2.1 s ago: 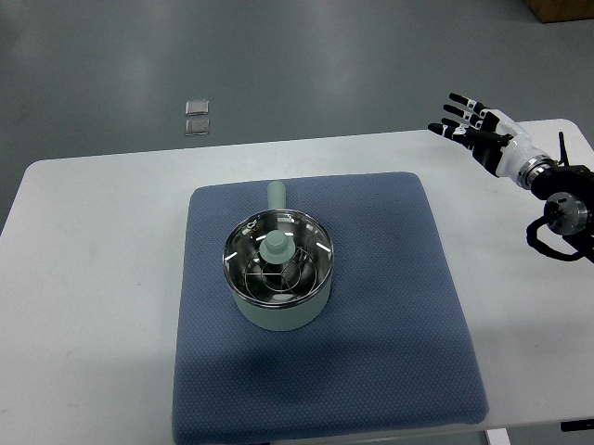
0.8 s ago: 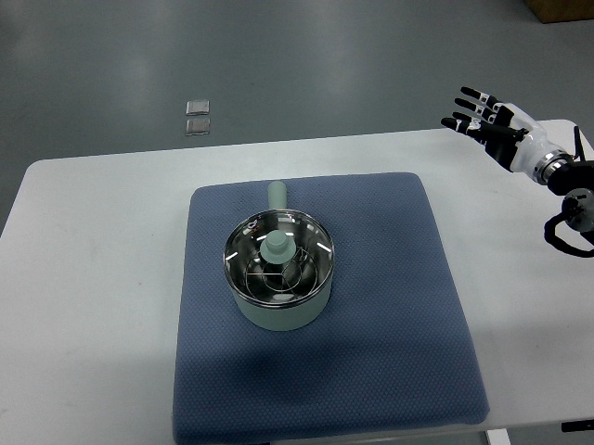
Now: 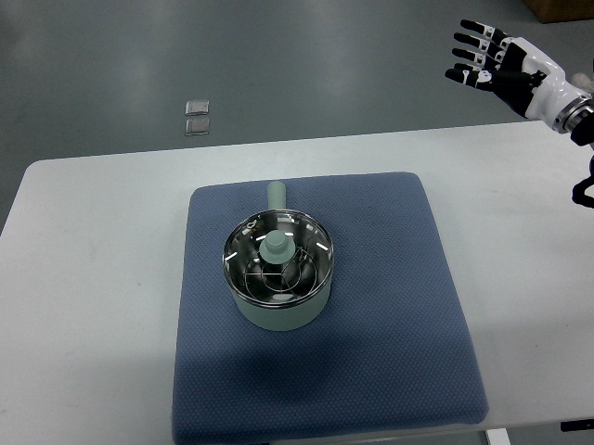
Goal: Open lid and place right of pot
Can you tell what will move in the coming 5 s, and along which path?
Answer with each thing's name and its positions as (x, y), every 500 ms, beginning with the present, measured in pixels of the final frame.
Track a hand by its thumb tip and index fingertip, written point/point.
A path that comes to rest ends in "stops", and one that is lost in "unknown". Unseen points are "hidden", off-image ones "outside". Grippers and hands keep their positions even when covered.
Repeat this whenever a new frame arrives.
white and black robot hand: (459, 77)/(461, 23) (363, 163)/(329, 80) (337, 228)/(277, 166) (331, 235)/(267, 180) (321, 241)/(252, 195) (313, 245)/(240, 209) (308, 247)/(233, 221) (304, 248)/(247, 235) (303, 247)/(250, 238) (301, 247)/(251, 238) (300, 247)/(255, 241)

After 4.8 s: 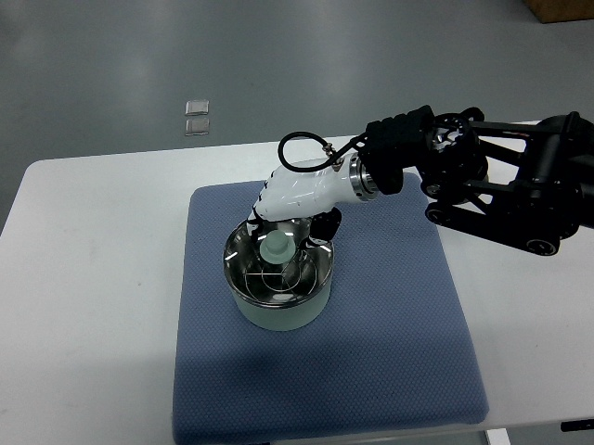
glass lid with green knob: (278, 256) (278, 256) (278, 257) (279, 256) (281, 256) (282, 255) (281, 255) (278, 251) (289, 235) (327, 200) (355, 195)
white and black robot hand: (301, 247)/(252, 239) (298, 248)/(259, 245) (294, 248)/(260, 248) (295, 246)/(262, 247) (295, 244)/(264, 246) (295, 243)/(266, 245) (293, 242)/(265, 244) (290, 238)/(262, 240) (301, 222)/(272, 223) (339, 190)/(312, 188) (367, 187)/(342, 182)

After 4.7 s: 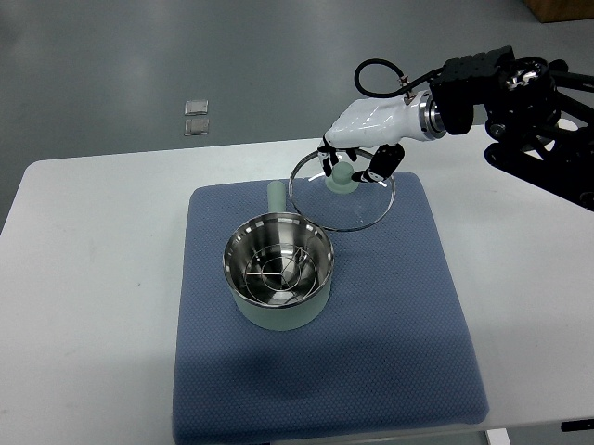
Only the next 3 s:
glass lid with green knob: (342, 186) (364, 201) (387, 216) (394, 221) stops
white and black robot hand: (354, 177)/(328, 173) (376, 194)/(352, 188) (398, 210)/(376, 204) (411, 221)/(374, 198) (417, 212)/(363, 169) (382, 118)/(381, 51) (428, 108)/(441, 73)

